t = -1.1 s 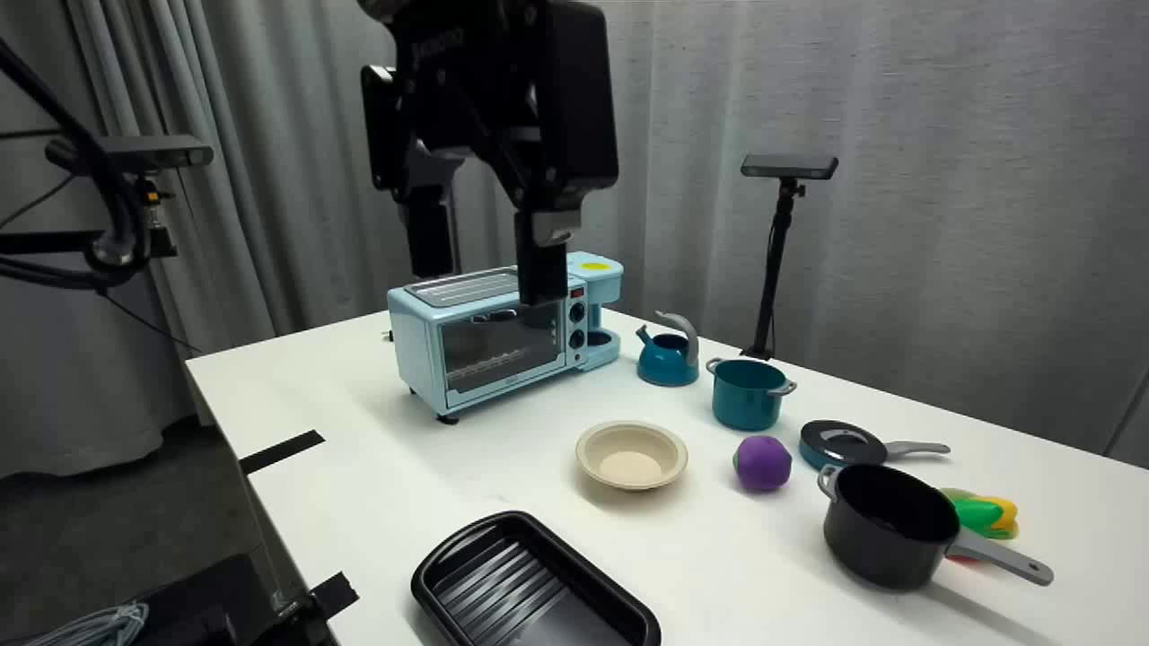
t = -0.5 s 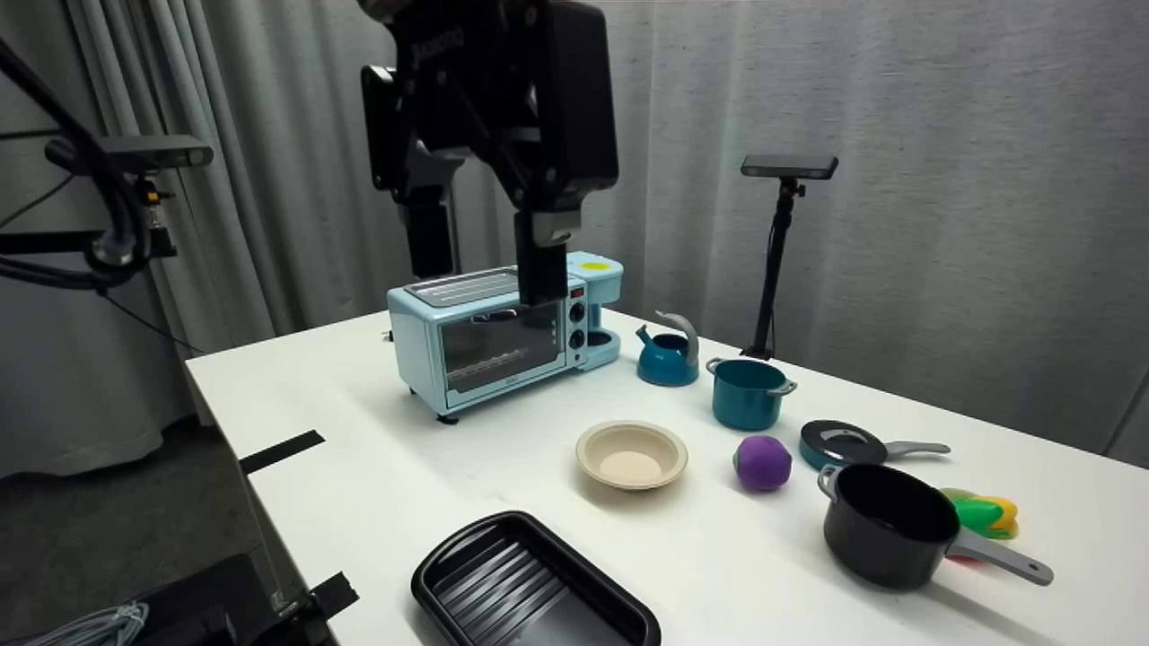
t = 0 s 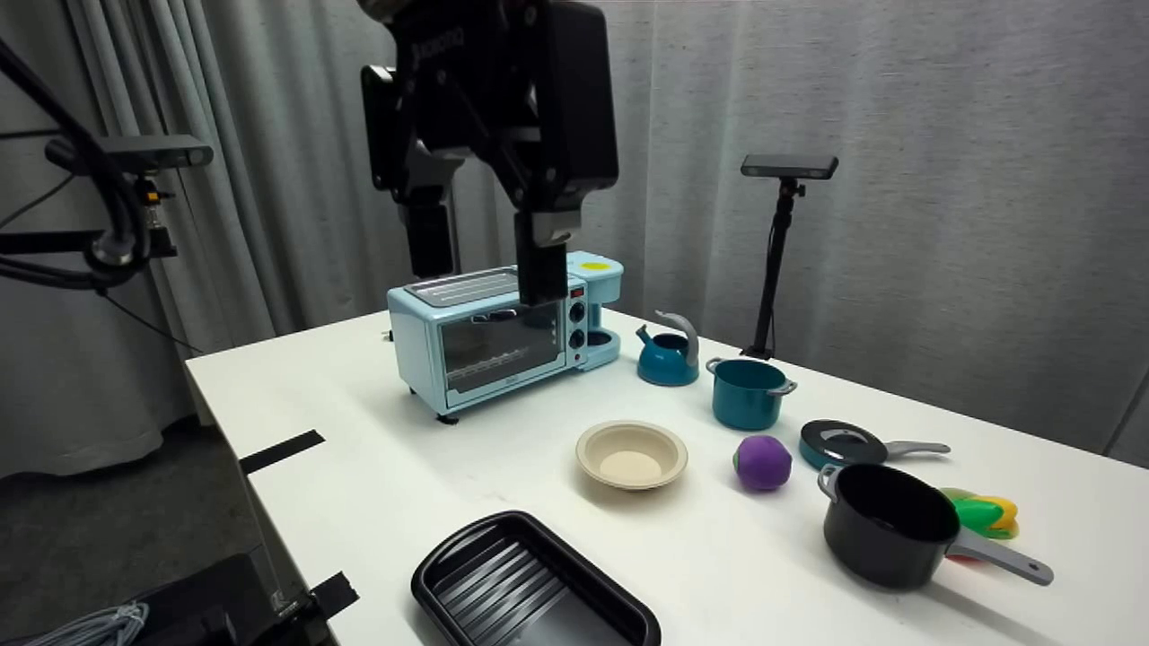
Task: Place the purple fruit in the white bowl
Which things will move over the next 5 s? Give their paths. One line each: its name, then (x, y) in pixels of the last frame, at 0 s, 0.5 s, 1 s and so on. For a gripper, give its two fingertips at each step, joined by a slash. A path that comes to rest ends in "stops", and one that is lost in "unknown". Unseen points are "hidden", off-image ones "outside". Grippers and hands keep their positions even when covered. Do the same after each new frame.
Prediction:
gripper: (542, 303)/(439, 279) (542, 303)/(439, 279) (542, 303)/(439, 279) (544, 313)/(441, 286) (584, 331)/(480, 301) (697, 325)/(598, 296) (753, 341)/(661, 312) (758, 341)/(668, 313) (779, 378)/(702, 353) (752, 422)/(696, 396) (767, 456)/(720, 428)

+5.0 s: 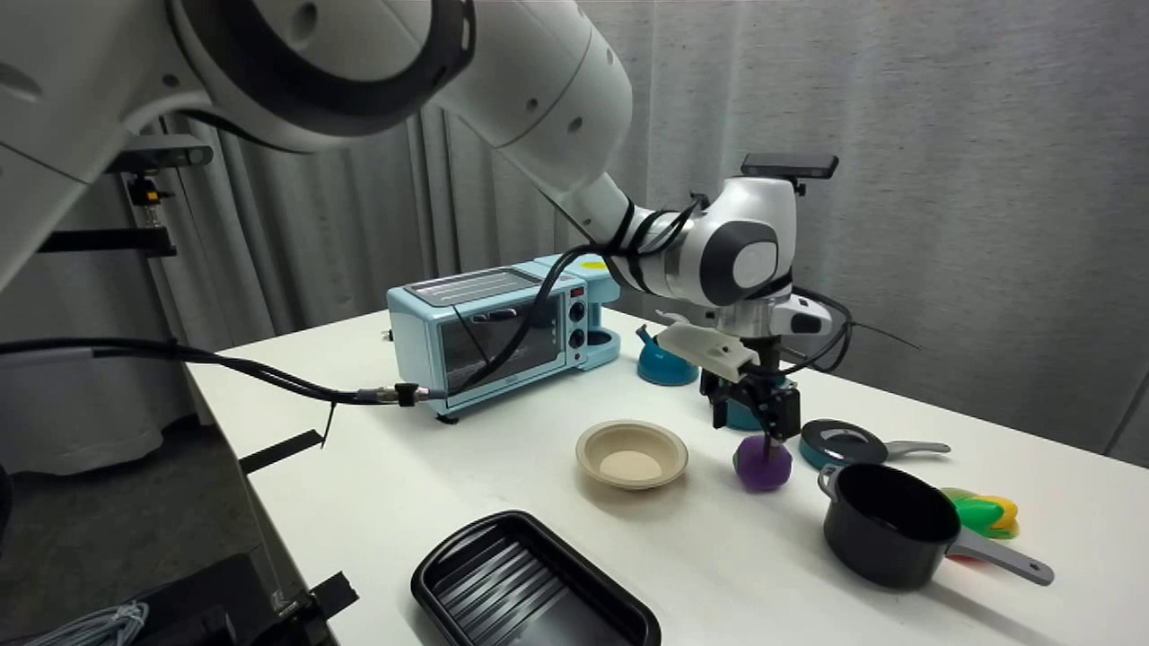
purple toy fruit: (761, 463) (767, 458) (801, 409) (797, 323) (722, 319) (651, 380) (621, 436) (639, 456) stops
gripper: (767, 456)/(720, 428) (785, 472)/(752, 449) (813, 419)/(796, 410) (813, 325)/(799, 320) (734, 325)/(720, 320) (661, 385)/(648, 380) (631, 438)/(617, 433) (651, 458)/(633, 453) (669, 454)/(619, 439) (677, 445)/(621, 429) (676, 447)/(620, 431)

